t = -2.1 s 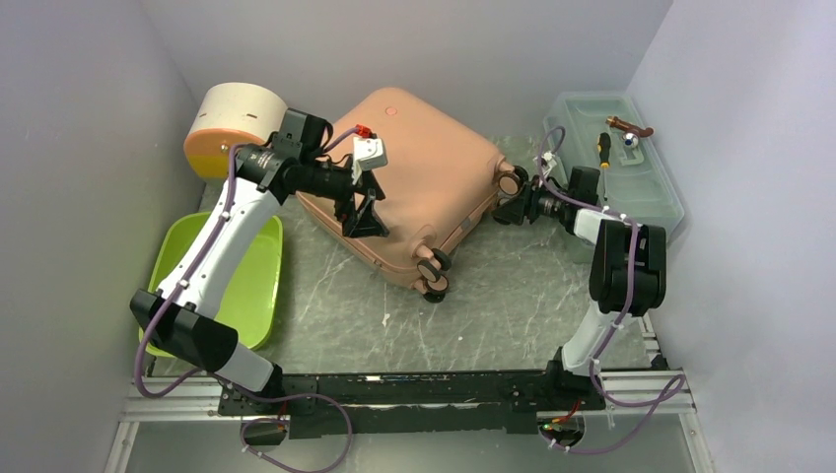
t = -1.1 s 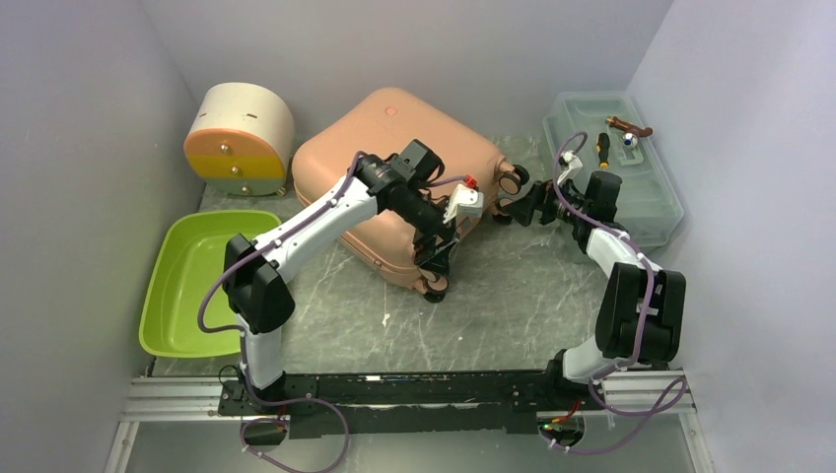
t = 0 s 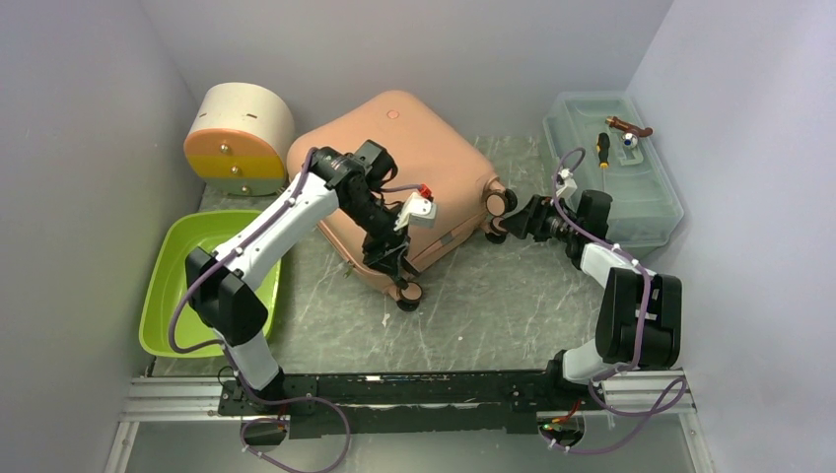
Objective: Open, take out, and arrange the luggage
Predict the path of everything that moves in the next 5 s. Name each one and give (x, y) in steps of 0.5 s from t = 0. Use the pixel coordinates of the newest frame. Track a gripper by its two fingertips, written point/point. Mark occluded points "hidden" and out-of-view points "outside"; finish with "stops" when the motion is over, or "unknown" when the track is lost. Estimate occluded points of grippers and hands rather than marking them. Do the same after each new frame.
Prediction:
pink hard-shell suitcase: (393, 191) (393, 191) (393, 191) (393, 191) (389, 192) (386, 193) (381, 193) (375, 193) (370, 190) (361, 187) (358, 186)
robot's left gripper: (405, 255)/(399, 278) (451, 212)/(448, 251) (503, 182)/(499, 221) (507, 179)/(506, 199) (504, 178)/(505, 200) (498, 181)/(499, 203) (486, 182)/(488, 205) (484, 179)/(487, 202) (478, 167)/(483, 190) (464, 152)/(471, 175) (463, 153)/(471, 176)
robot's right gripper: (500, 222)/(515, 222) (502, 217)/(519, 216) (527, 210)/(545, 206) (522, 229)/(538, 226) (501, 227)/(513, 226) (487, 221)/(495, 218) (472, 224)/(483, 209) (465, 224)/(477, 202) (461, 225)/(471, 204) (462, 208)/(465, 203) (455, 212)/(466, 193)

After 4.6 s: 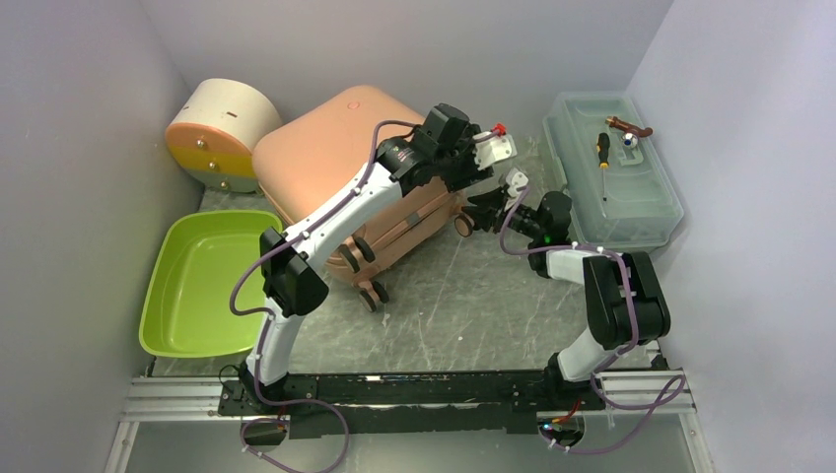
robot's left gripper: (463, 153)/(471, 175) (463, 154)/(471, 176) (461, 156)/(469, 178) (460, 156)/(469, 178) (461, 159)/(469, 180) (460, 137)/(460, 138) (456, 110)/(461, 117) (467, 143)/(476, 165) (464, 152)/(473, 175) (392, 103)/(409, 122) (325, 67)/(350, 81)
robot's right gripper: (461, 208)/(466, 199) (453, 209)/(463, 191) (451, 198)/(456, 191) (448, 204)/(455, 190) (449, 204)/(459, 190) (452, 207)/(456, 202) (451, 218)/(459, 203) (450, 224)/(458, 210) (446, 219)/(454, 207) (449, 215)/(449, 215) (445, 217)/(451, 207)

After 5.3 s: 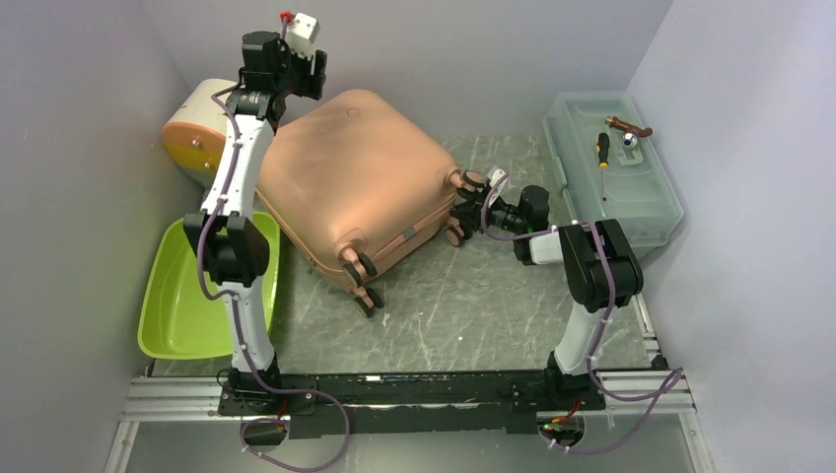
pink hard-shell suitcase: (355, 191) (355, 191) (355, 191) (363, 179) (363, 179) (363, 179) (364, 178) (364, 178) (364, 178) (364, 178) (373, 189)
robot's left gripper: (300, 66)/(326, 77) (282, 74)/(308, 82) (281, 85)/(304, 91) (288, 94)/(310, 100) (287, 86)/(312, 93) (324, 73)/(348, 84) (342, 76)/(362, 88) (350, 78)/(369, 90) (295, 75)/(320, 83) (272, 84)/(294, 94) (282, 82)/(301, 95)
robot's right gripper: (448, 212)/(450, 208) (445, 214)/(445, 214) (456, 203)/(456, 203) (466, 177)/(467, 177) (470, 181)/(470, 181) (472, 173)/(472, 173) (468, 157)/(468, 157) (455, 152)/(455, 152) (454, 153)/(454, 153) (458, 154)/(459, 154) (459, 157)/(459, 157)

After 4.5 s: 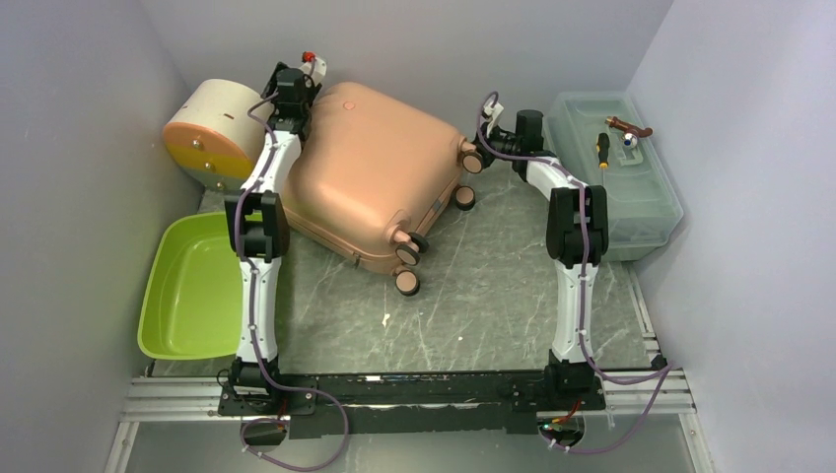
pink hard-shell suitcase: (364, 178) (374, 190) (384, 203) (394, 215) (405, 225) (415, 234) (425, 244) (423, 237) (420, 230) (409, 209) (403, 196)
robot's left gripper: (272, 86)/(294, 96) (283, 83)/(303, 95) (316, 99)/(331, 112) (349, 110)/(361, 124) (398, 141)/(409, 158) (351, 112)/(377, 133) (322, 194)/(337, 235) (317, 263)/(327, 284) (312, 215)/(326, 231) (309, 159)/(328, 171) (300, 165)/(329, 190)
robot's right gripper: (459, 154)/(459, 154) (460, 158)/(460, 158) (475, 191)/(475, 191) (481, 206)/(481, 206) (469, 168)/(470, 168) (495, 183)/(512, 157) (542, 267)/(550, 226) (537, 306)/(534, 265) (523, 303)/(522, 266) (478, 273)/(489, 246) (477, 259)/(494, 224)

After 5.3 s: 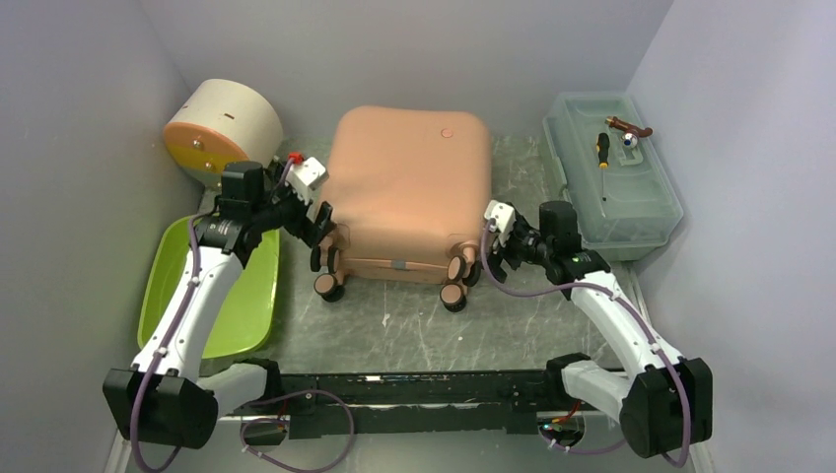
robot's left gripper: (308, 197)/(335, 224) (315, 222)/(337, 249) (311, 235)/(332, 260) (308, 234)/(328, 259) (310, 239)/(327, 263) (312, 242)/(328, 267) (315, 244)/(327, 272) (314, 242)/(322, 272) (292, 189)/(312, 212) (308, 147)/(329, 152) (343, 136)/(362, 141)
robot's right gripper: (476, 262)/(492, 229) (496, 264)/(510, 235) (480, 261)/(486, 243) (488, 248)/(490, 243) (492, 242)/(492, 242) (494, 210)/(494, 210) (493, 174)/(493, 174) (491, 146)/(491, 146) (480, 129)/(493, 118) (460, 104)/(478, 94) (471, 116)/(479, 115)

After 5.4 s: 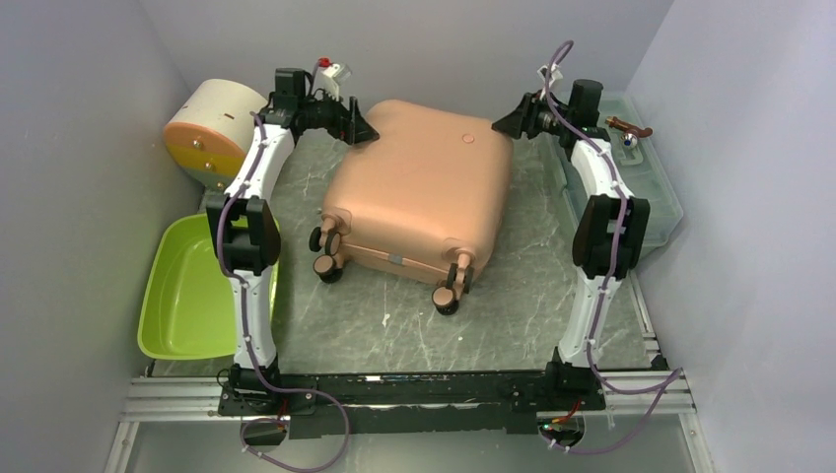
robot's left gripper: (366, 128)/(382, 138) (390, 136)/(403, 156) (333, 186)/(353, 218) (313, 199)/(337, 229) (313, 200)/(336, 228) (288, 186)/(310, 210) (287, 155)/(320, 176) (313, 153)/(351, 163) (307, 158)/(346, 160) (306, 183)/(344, 187) (315, 203)/(350, 210)
robot's right gripper: (489, 129)/(497, 126) (478, 191)/(478, 183) (500, 171)/(516, 160) (515, 118)/(537, 112) (502, 124)/(520, 115) (509, 150)/(523, 141) (480, 170)/(512, 147) (474, 175)/(506, 147) (504, 203)/(537, 181) (519, 224)/(549, 205) (500, 226)/(523, 210)

